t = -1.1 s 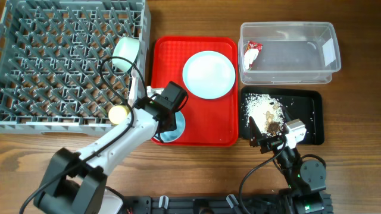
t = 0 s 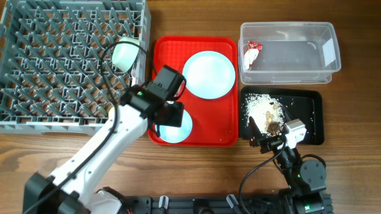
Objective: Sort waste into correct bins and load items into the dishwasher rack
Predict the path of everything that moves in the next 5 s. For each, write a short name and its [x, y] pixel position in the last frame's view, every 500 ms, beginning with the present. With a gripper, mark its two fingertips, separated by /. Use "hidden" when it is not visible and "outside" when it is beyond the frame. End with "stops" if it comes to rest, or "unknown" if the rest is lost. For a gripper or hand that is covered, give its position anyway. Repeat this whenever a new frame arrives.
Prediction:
light blue bowl: [174, 125] [174, 125] [173, 126] [141, 106] [109, 85] [104, 84] [118, 94] [119, 94] [119, 94] [119, 94] hidden
light blue plate: [209, 75] [209, 75] [209, 75] [209, 75] [209, 75] [209, 75] [209, 75] [209, 75] [209, 75] [201, 88] [144, 68]
robot's left gripper: [161, 115]/[177, 118] [152, 122]/[163, 122] [155, 127]/[155, 127] [97, 80]/[98, 80] [81, 82]/[81, 82] [94, 84]/[95, 84] [98, 89]/[118, 88] [174, 73]/[196, 74] [178, 76]/[187, 76] [186, 84]/[186, 84] [127, 57]/[127, 57]

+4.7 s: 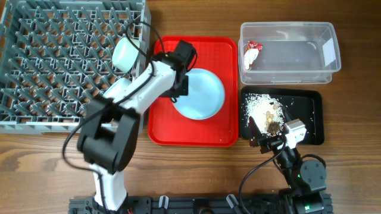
light blue plate: [198, 94] [107, 51] [64, 43] [73, 45] [78, 53] [78, 52] [81, 51] [81, 51] hidden [88, 51] [88, 51]
robot's left gripper: [172, 92]/[172, 92] [92, 52]/[92, 52] [42, 52]/[42, 52] [51, 40]/[51, 40] [50, 52]/[50, 52] [49, 39]/[49, 39] [55, 22]/[55, 22] [61, 21]/[61, 21] [58, 4]/[84, 16] [108, 80]/[147, 87] [109, 95]/[148, 103]

